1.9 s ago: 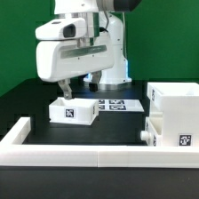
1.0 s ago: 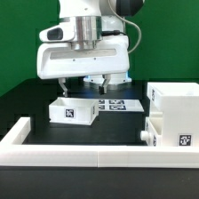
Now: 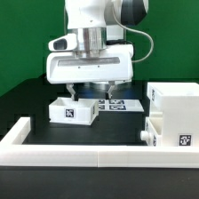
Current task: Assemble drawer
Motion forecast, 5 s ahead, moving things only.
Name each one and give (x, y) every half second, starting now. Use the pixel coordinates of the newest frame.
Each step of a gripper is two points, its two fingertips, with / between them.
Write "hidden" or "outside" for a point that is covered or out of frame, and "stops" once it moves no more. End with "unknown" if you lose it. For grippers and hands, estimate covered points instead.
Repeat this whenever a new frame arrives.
small white drawer with knob: (74, 111) (74, 111) (74, 111) (74, 111) (77, 112) (83, 111) (88, 110) (94, 110) (102, 110) (110, 111) (113, 112)
gripper: (78, 100)/(104, 99) (80, 112)/(106, 111) (82, 114)/(107, 113) (93, 114)/(96, 114) (96, 114)/(98, 114) (108, 107)/(110, 107) (109, 107)/(110, 106) (107, 106)/(109, 105) (105, 105)/(106, 104) (102, 106)/(102, 106) (105, 107)/(105, 106)

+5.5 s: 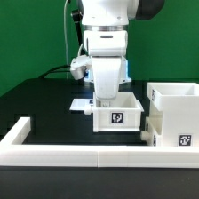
small white drawer with knob: (116, 112) (124, 116) (129, 116) (131, 116) (133, 116) (135, 117) (135, 117) (137, 117) (140, 116) (142, 116) (142, 116)
gripper: (105, 108)/(105, 107) (113, 112)/(113, 111) (116, 112)/(116, 111) (117, 113)/(116, 112) (120, 113)/(120, 112) (121, 113)/(121, 112) (121, 113)/(121, 113) (122, 113)/(122, 113) (127, 113)/(127, 112) (129, 113)/(129, 113) (129, 115)/(127, 111)

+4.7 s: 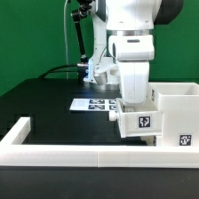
small white drawer with knob: (142, 116) (142, 116) (142, 116) (142, 116) (142, 116) (142, 116) (143, 116) (150, 116) (156, 116) (166, 115) (172, 115)
gripper: (128, 113)/(128, 113) (129, 115)/(127, 109) (129, 101)/(126, 91) (100, 94)/(98, 86) (96, 116)/(94, 104) (96, 119)/(94, 106) (101, 127)/(100, 112) (119, 128)/(117, 113) (128, 128)/(124, 114) (138, 128)/(134, 113) (151, 130)/(144, 116)

